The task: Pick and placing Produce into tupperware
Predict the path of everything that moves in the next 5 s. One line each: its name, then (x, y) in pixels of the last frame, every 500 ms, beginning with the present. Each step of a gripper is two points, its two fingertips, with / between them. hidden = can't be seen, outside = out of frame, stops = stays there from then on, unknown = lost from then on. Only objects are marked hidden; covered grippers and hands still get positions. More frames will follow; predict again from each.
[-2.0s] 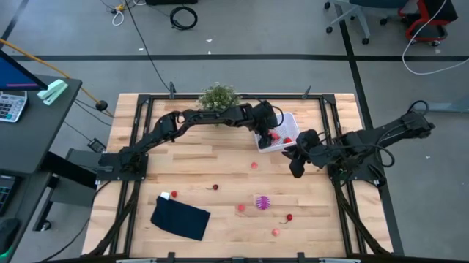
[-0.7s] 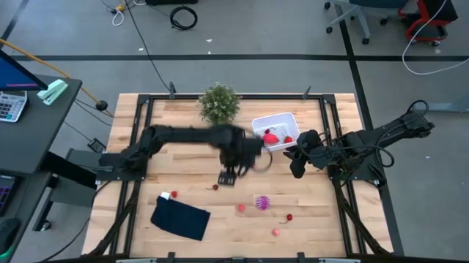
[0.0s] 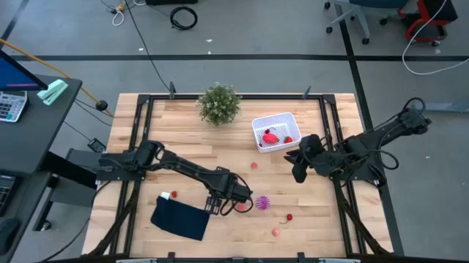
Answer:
robot's left gripper: (217, 187)/(214, 198) (212, 180)/(211, 189) (202, 177)/(202, 186) (196, 177)/(196, 187) (197, 179)/(197, 187) (198, 182)/(198, 184) (215, 177)/(215, 179) (259, 144)/(260, 147) (281, 121)/(282, 123) (278, 129)/(279, 133) (274, 129)/(277, 136)
robot's right gripper: (284, 158)/(287, 154) (284, 161)/(286, 157) (284, 162)/(286, 157) (285, 166)/(286, 161) (285, 167)/(286, 162) (285, 167)/(286, 162) (285, 168)/(286, 162) (293, 164)/(294, 159) (297, 160)/(298, 155) stops

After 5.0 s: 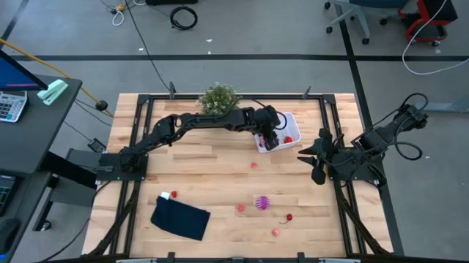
robot's left gripper: (274, 129)/(277, 136) (280, 141)/(282, 149) (284, 190)/(284, 199) (245, 196)/(245, 204) (225, 193)/(225, 201) (229, 184)/(228, 190) (223, 166)/(223, 171) (214, 150)/(215, 155) stops
robot's right gripper: (298, 158)/(299, 152) (298, 158)/(299, 152) (298, 158)/(299, 152) (292, 178)/(293, 173) (283, 202)/(283, 196) (278, 206)/(276, 194) (269, 212)/(267, 198) (263, 207)/(264, 192) stops

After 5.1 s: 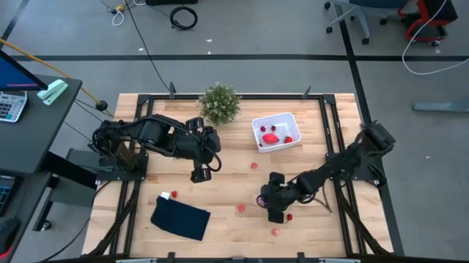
purple striped onion: (263, 200) (275, 144) (280, 119) hidden hidden (281, 127) (280, 128) (284, 129) stops
robot's left gripper: (214, 150)/(215, 154) (214, 150)/(215, 154) (214, 150)/(215, 154) (214, 150)/(215, 154) (214, 150)/(215, 154) (214, 151)/(215, 154) (214, 151)/(215, 154) (214, 151)/(215, 154) (216, 160)/(217, 164) (205, 175)/(205, 178) (189, 150)/(189, 153)
robot's right gripper: (263, 207)/(263, 194) (268, 146)/(275, 134) (274, 124)/(281, 115) (274, 134)/(281, 126) (276, 135)/(282, 126) (277, 132)/(283, 123) (276, 136)/(282, 126) (278, 138)/(286, 128) (284, 142)/(290, 134) (274, 180)/(276, 170) (276, 192)/(278, 181)

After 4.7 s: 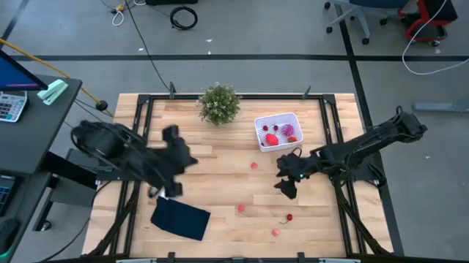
small red berry: hidden (174, 194) hidden hidden hidden hidden hidden hidden hidden (245, 140) (272, 134)
robot's left gripper: (197, 162)/(198, 163) (180, 142)/(181, 146) (177, 176)/(179, 181) (173, 185)/(176, 194) (170, 189)/(174, 198) (172, 190)/(176, 199) (173, 191)/(177, 198) (182, 192)/(184, 198) (212, 172)/(214, 178) (245, 133)/(248, 139) (274, 129)/(276, 135)
robot's right gripper: (274, 187)/(277, 176) (276, 192)/(278, 182) (275, 190)/(277, 179) (275, 188)/(277, 177) (274, 186)/(276, 175) (274, 186)/(276, 175) (274, 186)/(276, 175) (273, 184)/(276, 173) (276, 186)/(280, 176) (290, 197)/(292, 186) (293, 198)/(293, 186)

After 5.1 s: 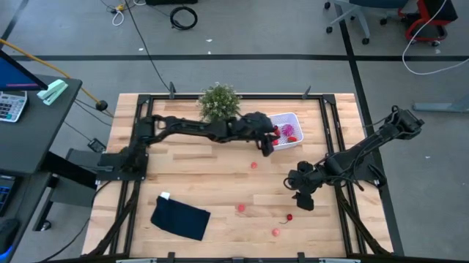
pink cherry: (254, 166) (254, 166) (254, 166) (254, 166) (254, 166) (254, 166) (256, 163) (263, 154) (283, 126) hidden hidden
robot's left gripper: (277, 131)/(280, 137) (277, 132)/(280, 139) (280, 129)/(283, 138) (263, 120)/(264, 131) (248, 109)/(250, 119) (248, 110)/(250, 120) (248, 110)/(250, 120) (246, 111)/(248, 121) (246, 111)/(248, 121) (244, 123)/(246, 131) (244, 123)/(246, 132)
robot's right gripper: (293, 198)/(293, 186) (290, 195)/(291, 184) (285, 186)/(287, 174) (268, 182)/(273, 172) (253, 171)/(258, 160) (252, 166)/(258, 157) (254, 166)/(258, 160) (260, 159)/(261, 157) (286, 127)/(287, 126) (285, 130)/(287, 129) (277, 138)/(279, 136)

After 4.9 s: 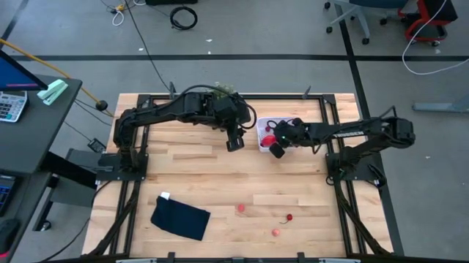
red cherry with stem: (289, 218) (289, 218) (289, 218) (289, 218) (289, 218) (289, 218) (289, 216) (284, 208) (284, 153) hidden hidden
robot's left gripper: (244, 123)/(246, 132) (244, 124)/(246, 132) (244, 150)/(246, 158) (236, 198)/(237, 206) (233, 198)/(234, 208) (233, 195)/(234, 204) (233, 195)/(234, 204) (233, 195)/(234, 204) (235, 190)/(236, 199) stops
robot's right gripper: (277, 138)/(279, 136) (276, 135)/(280, 130) (282, 167)/(283, 162) (293, 206)/(292, 199) (292, 219)/(289, 210) (291, 223)/(287, 211) (288, 220)/(286, 211) (283, 211)/(282, 206) (281, 155)/(283, 150) (284, 133)/(287, 130) (283, 143)/(286, 138)

